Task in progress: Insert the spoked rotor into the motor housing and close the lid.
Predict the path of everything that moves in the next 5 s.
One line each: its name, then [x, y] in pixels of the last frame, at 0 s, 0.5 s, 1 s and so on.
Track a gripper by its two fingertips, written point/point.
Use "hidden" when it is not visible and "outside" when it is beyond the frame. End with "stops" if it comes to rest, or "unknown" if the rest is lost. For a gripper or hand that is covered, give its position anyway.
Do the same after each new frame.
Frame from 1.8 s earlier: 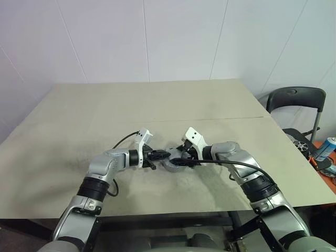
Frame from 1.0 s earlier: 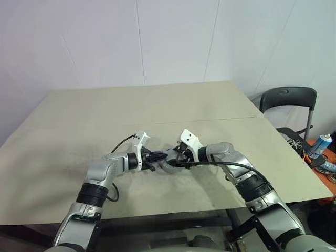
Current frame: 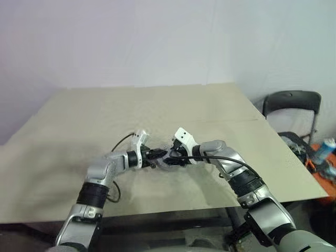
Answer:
gray round lid: [167, 158] [166, 160] [165, 160] [167, 158] [169, 156] [170, 155] [168, 154] [163, 153] [159, 151] [157, 149] [154, 148]
round metal motor housing: [168, 161] [166, 163] [165, 162] [167, 161] [169, 159] [170, 158] [168, 157] [163, 156] [159, 154] [157, 152] [155, 151]
left gripper: [167, 152]/[163, 155] [166, 154]/[162, 157] [167, 152]/[163, 156] [168, 149]/[164, 153] [169, 147]/[164, 150] [168, 145]/[164, 148] [165, 146]/[161, 149] [160, 145]/[157, 148] [158, 143]/[155, 146] [159, 140]/[155, 143] [159, 139]/[155, 143]
right gripper: [163, 161]/[170, 149] [160, 162]/[168, 150] [158, 166]/[166, 150] [166, 159]/[175, 146] [174, 152]/[184, 142] [181, 160]/[188, 157] [176, 167]/[180, 169] [165, 159]/[168, 161] [160, 152]/[164, 156] [160, 145]/[164, 151] [159, 143]/[163, 149]

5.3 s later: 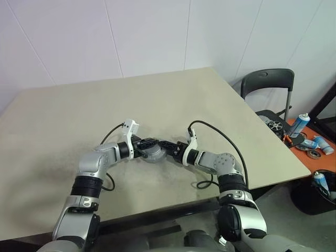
gray round lid: [153, 149] [152, 147] [152, 147] [151, 145] [155, 144] [159, 140] stops
round metal motor housing: [153, 152] [152, 150] [152, 150] [151, 147] [155, 147] [159, 143] stops
left gripper: [159, 140]/[155, 143] [151, 114]/[148, 118] [127, 110]/[124, 114] [126, 117]/[123, 123] [112, 117]/[109, 123] [138, 132]/[135, 136] [155, 140]/[152, 144] [140, 129]/[137, 132] [132, 129]/[129, 133] stops
right gripper: [158, 142]/[162, 149] [157, 140]/[161, 148] [157, 139]/[161, 147] [156, 132]/[160, 141] [155, 131]/[159, 138] [162, 143]/[166, 147] [169, 150]/[172, 152] [167, 140]/[171, 139] [155, 139]/[162, 132] stops

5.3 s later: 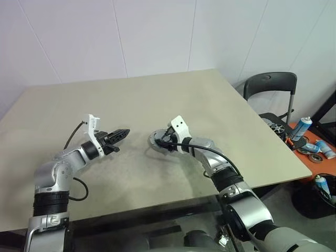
left gripper: [130, 130]/[127, 133] [131, 131]/[128, 135] [131, 131]/[128, 135] [131, 131]/[128, 135] [131, 132]/[128, 135] [131, 132]/[128, 135] [131, 132]/[128, 135] [131, 132]/[128, 135] [130, 132]/[128, 135] [130, 132]/[128, 135] [139, 132]/[136, 135]
right gripper: [155, 141]/[163, 134] [153, 139]/[161, 133] [151, 139]/[160, 132] [147, 139]/[156, 132] [147, 140]/[156, 132] [152, 137]/[161, 130] [147, 141]/[156, 133] [150, 141]/[159, 133] [152, 140]/[161, 132] [150, 144]/[159, 135] [152, 144]/[161, 135]

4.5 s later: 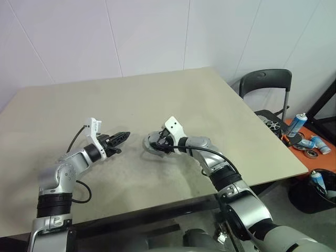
gray round lid: [157, 142] [159, 142] [161, 143] [164, 144] [165, 144] [166, 145] [166, 145] [165, 145] [165, 145] [164, 144] [163, 143]
round metal motor housing: [157, 144] [159, 145] [161, 145] [164, 146] [165, 147] [166, 147] [166, 148] [165, 148] [165, 147] [164, 147] [163, 145]
left gripper: [130, 132]/[128, 135] [139, 132]/[136, 135] [148, 131]/[144, 135] [161, 136]/[157, 139] [163, 138]/[160, 141] [165, 139]/[161, 142] [166, 140]/[162, 142] [167, 141]/[163, 143] [167, 141]/[163, 143] [166, 141]/[163, 144] [161, 141]/[158, 144]
right gripper: [150, 144]/[159, 135] [152, 144]/[161, 135] [154, 144]/[163, 135] [156, 146]/[165, 136] [157, 146]/[167, 136] [158, 146]/[168, 137] [159, 147]/[171, 138] [161, 147]/[174, 139] [172, 140]/[184, 136] [160, 156]/[165, 157] [158, 152]/[161, 154]

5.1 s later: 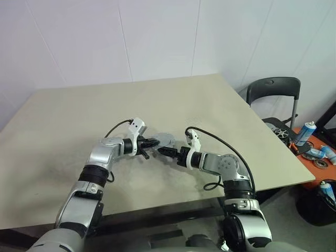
gray round lid: [162, 142] [163, 141] [162, 140] [162, 139] [159, 139] [158, 139] [156, 138] [155, 138] [153, 118] [146, 120] [143, 121]
round metal motor housing: [162, 145] [163, 143] [162, 143] [162, 142] [159, 142] [158, 141] [156, 141] [155, 141] [153, 121] [146, 123] [143, 124]
left gripper: [160, 141]/[157, 144] [155, 142]/[152, 145] [151, 144]/[148, 146] [151, 143]/[148, 146] [146, 128]/[143, 131] [120, 117]/[117, 122] [122, 127]/[119, 132] [123, 132]/[120, 137] [119, 131]/[117, 137] [123, 125]/[122, 133] [133, 119]/[133, 130]
right gripper: [158, 150]/[161, 152] [161, 144]/[164, 148] [160, 140]/[164, 147] [161, 135]/[164, 145] [160, 134]/[163, 144] [161, 133]/[164, 143] [160, 133]/[163, 143] [158, 133]/[162, 143] [158, 112]/[160, 123] [150, 114]/[153, 126] [148, 115]/[151, 126]

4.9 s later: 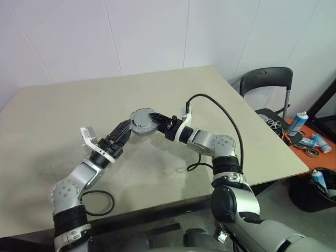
gray round lid: [144, 120] [142, 123] [141, 124] [141, 123] [144, 121] [149, 122] [111, 117] [74, 132] [63, 143] [59, 147] [62, 145]
round metal motor housing: [144, 123] [142, 126] [141, 127] [141, 127] [144, 124] [149, 126] [111, 120] [75, 135] [64, 146] [60, 150] [63, 149]
left gripper: [131, 119]/[131, 129] [142, 120]/[140, 133] [145, 116]/[142, 130] [144, 115]/[141, 127] [146, 113]/[144, 125] [151, 115]/[148, 127] [113, 109]/[112, 120] [77, 125]/[76, 135] [69, 135]/[68, 146] outside [65, 97]/[62, 101]
right gripper: [148, 114]/[152, 126] [146, 117]/[150, 128] [145, 118]/[150, 128] [145, 117]/[150, 128] [146, 112]/[152, 126] [149, 111]/[157, 128] [162, 108]/[167, 122] [159, 113]/[165, 124] [158, 116]/[164, 127] [158, 117]/[165, 128] [165, 109]/[169, 115]

